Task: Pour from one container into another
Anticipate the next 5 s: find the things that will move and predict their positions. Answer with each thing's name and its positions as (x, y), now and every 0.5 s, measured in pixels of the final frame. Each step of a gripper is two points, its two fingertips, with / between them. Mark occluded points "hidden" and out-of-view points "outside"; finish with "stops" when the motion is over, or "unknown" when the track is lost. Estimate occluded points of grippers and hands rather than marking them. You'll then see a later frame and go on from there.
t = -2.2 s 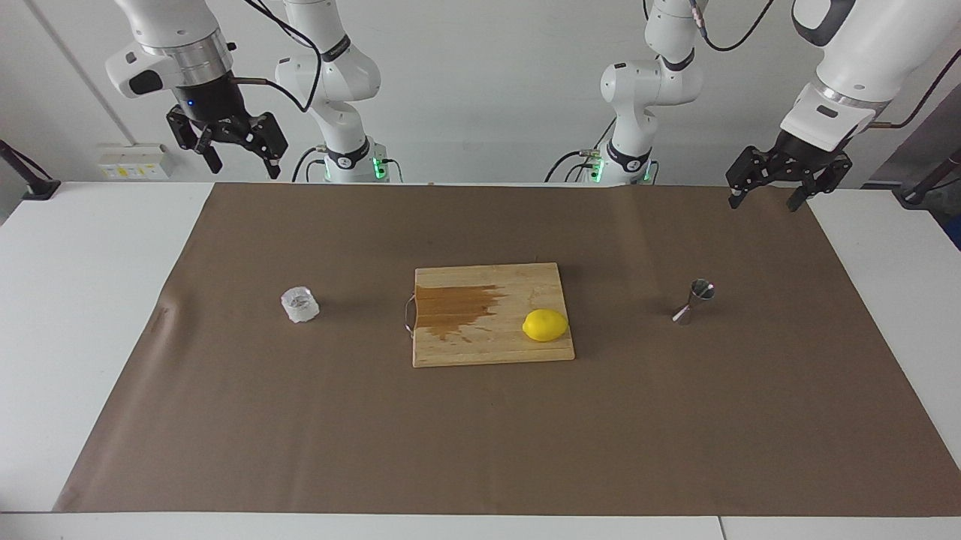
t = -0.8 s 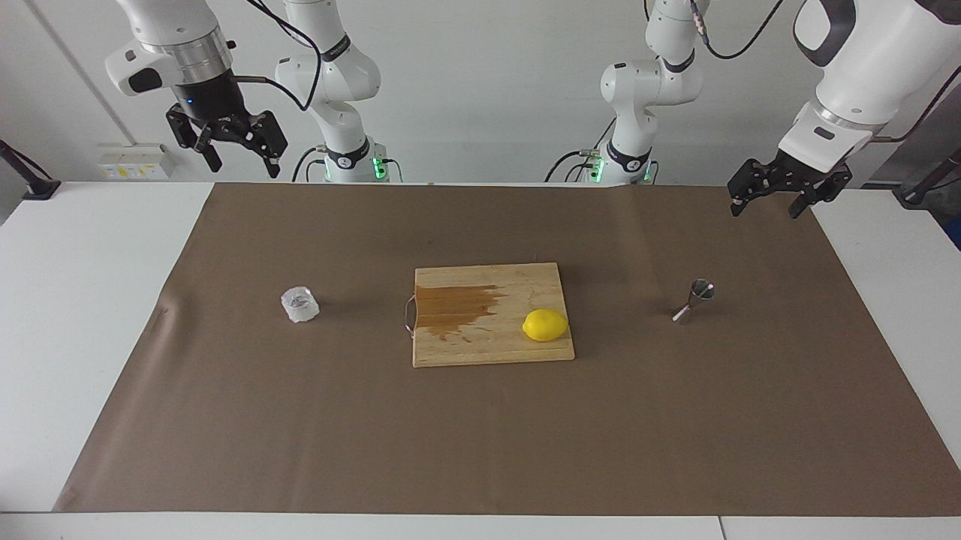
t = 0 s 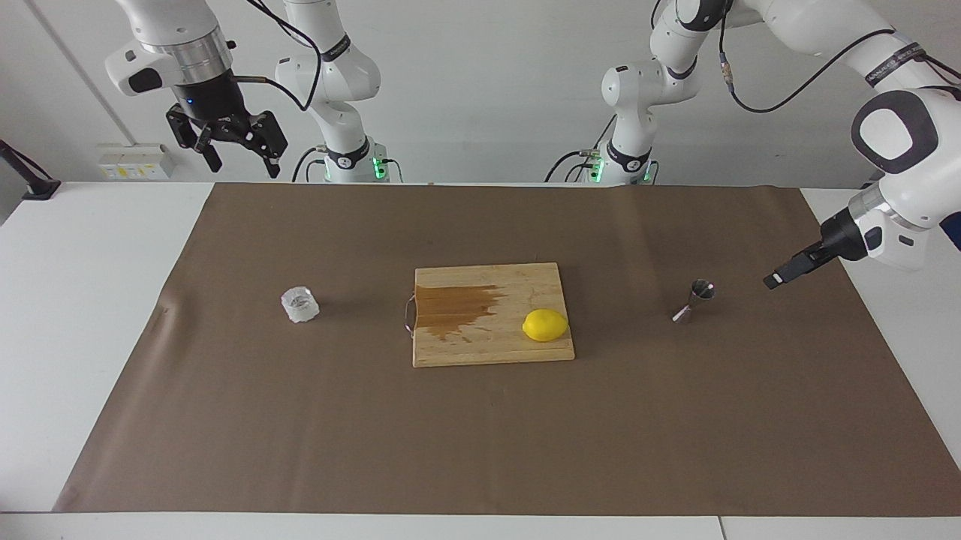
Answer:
metal jigger: (694, 301) (694, 301) (694, 301) (694, 301) (694, 301) (694, 301) (694, 301) (695, 301) (694, 304) (652, 303) (564, 303)
robot's left gripper: (771, 283)/(797, 268) (744, 285)/(730, 257) (749, 286)/(713, 258) (737, 292)/(699, 265) (718, 305)/(682, 278) (720, 306)/(684, 279) (724, 306)/(687, 279) (713, 304)/(693, 289) (724, 305)/(702, 289) (671, 300)/(652, 280) (580, 303)/(562, 284)

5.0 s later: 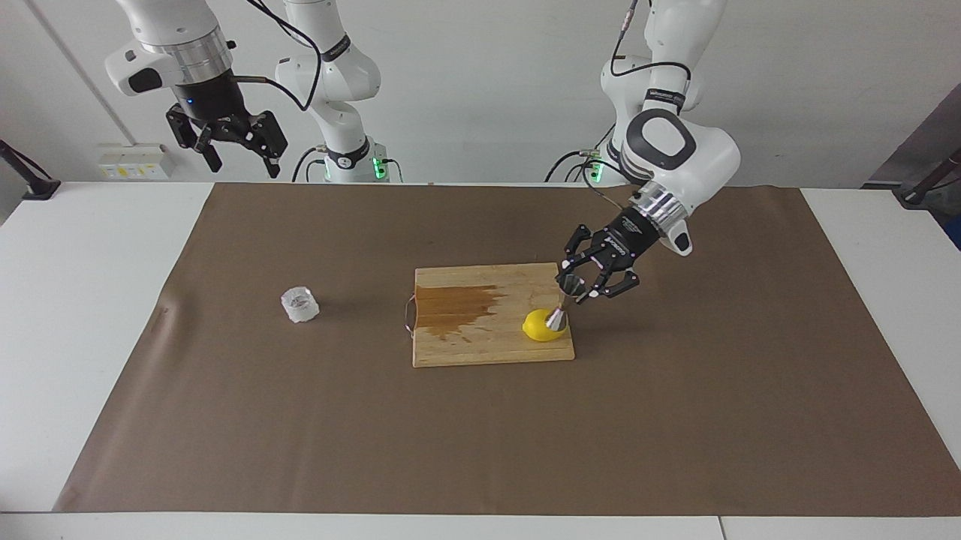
metal jigger: (565, 303) (486, 287) (446, 290) (439, 292) stops
robot's left gripper: (581, 303)/(563, 283) (494, 283)/(476, 267) (451, 292)/(435, 277) (442, 294)/(427, 279) (439, 291)/(425, 276) (454, 297)/(426, 269) (477, 280)/(442, 254) (534, 322)/(496, 290) (555, 332)/(537, 302) (603, 338)/(608, 310) (656, 338)/(683, 318)
robot's right gripper: (220, 168)/(274, 173) (220, 168)/(274, 173) (220, 168)/(274, 173) (220, 168)/(274, 173) (220, 168)/(274, 173) (220, 168)/(274, 173) (220, 168)/(274, 173) (227, 194)/(283, 191) (229, 222)/(279, 200) (247, 243)/(281, 211) (266, 274)/(285, 236)

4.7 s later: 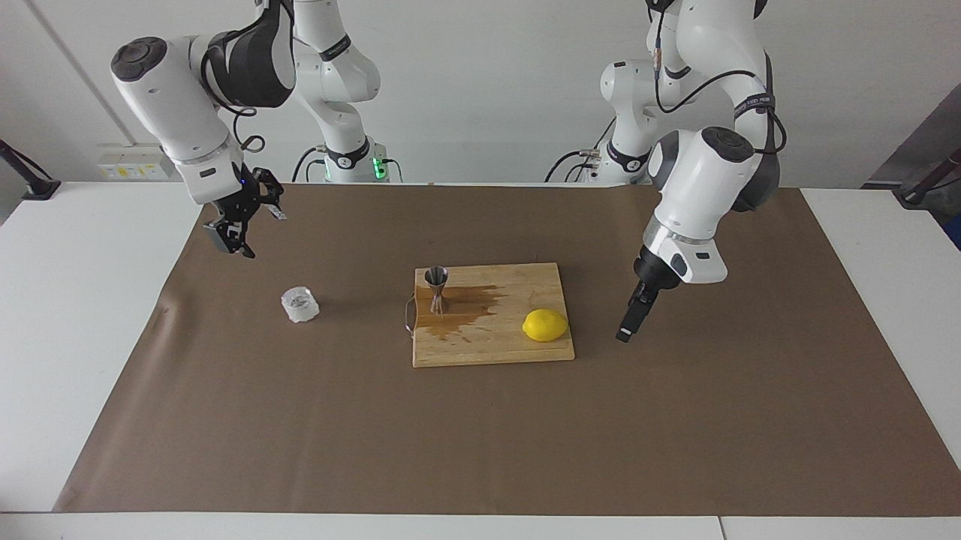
small clear glass: (300, 305) (300, 305) (300, 305) (300, 305) (300, 305) (299, 302) (310, 297) (337, 288) (371, 275) (396, 271) (406, 274)
robot's left gripper: (625, 338)/(638, 311) (673, 333)/(710, 317) (705, 289)/(753, 281) (718, 235)/(768, 228) (710, 222)/(759, 217) (715, 215)/(763, 209) stops
robot's right gripper: (252, 256)/(279, 221) (272, 290)/(285, 252) (284, 307)/(290, 272) (293, 312)/(296, 279) (299, 320)/(302, 288) (302, 316)/(305, 299) (308, 312)/(312, 295) (341, 303)/(346, 284) (369, 293)/(372, 273) (397, 286)/(397, 267) (408, 290)/(405, 273)

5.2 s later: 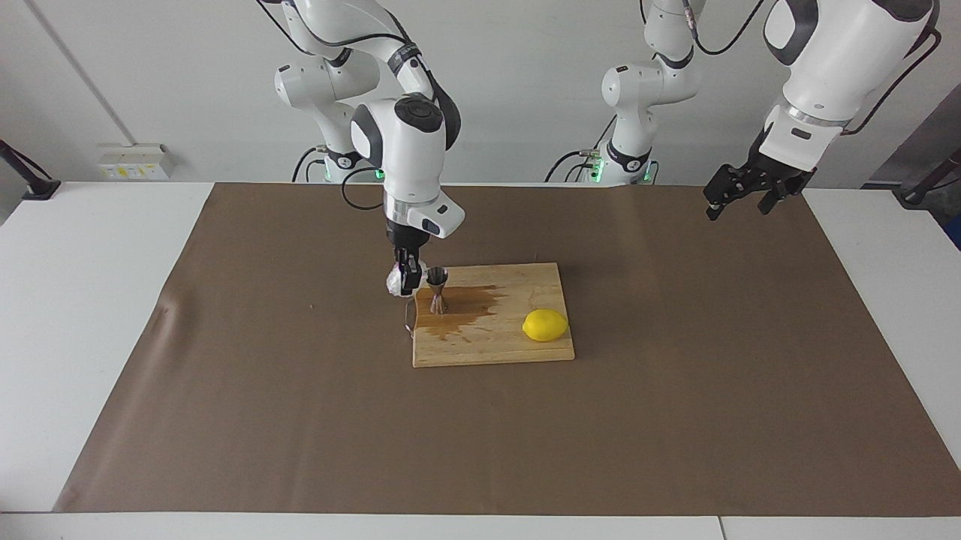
small clear glass: (407, 278) (406, 277) (410, 273) (411, 270) (410, 270) (409, 268) (403, 268) (381, 271) (343, 279) (305, 286) (307, 296)
robot's right gripper: (407, 294)/(402, 276) (411, 292)/(405, 276) (409, 289)/(402, 272) (415, 285)/(408, 269) (413, 286)/(405, 270) (412, 283)/(405, 268) (409, 280)/(406, 263) (380, 287)/(379, 268) (332, 296)/(334, 275) (302, 301)/(303, 281) (310, 312)/(312, 293)

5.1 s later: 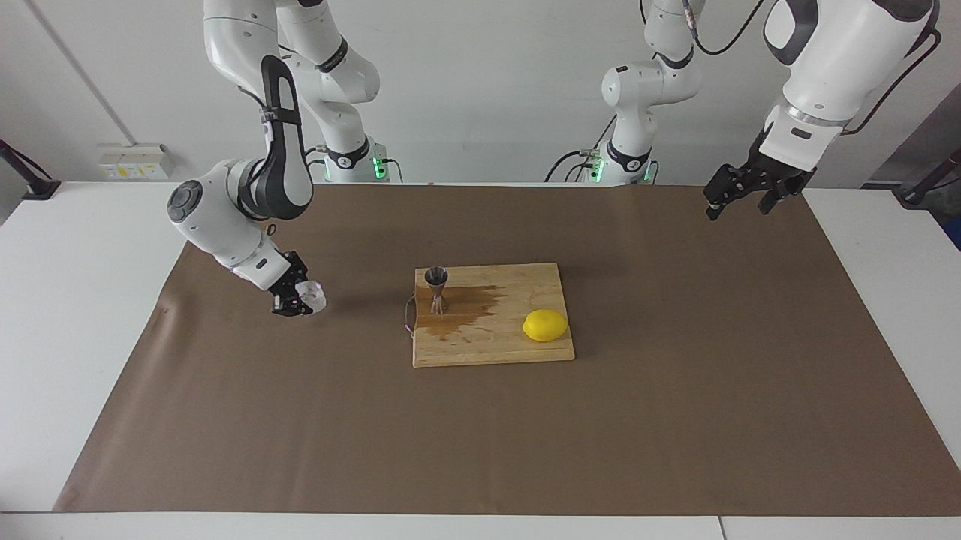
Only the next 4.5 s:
robot's right gripper: (310, 312)/(313, 294) (311, 315)/(315, 290) (304, 318)/(311, 283) (265, 305)/(289, 268) (252, 283)/(293, 249) (243, 257)/(301, 235) (240, 220)/(297, 220) (240, 197)/(294, 202) stops

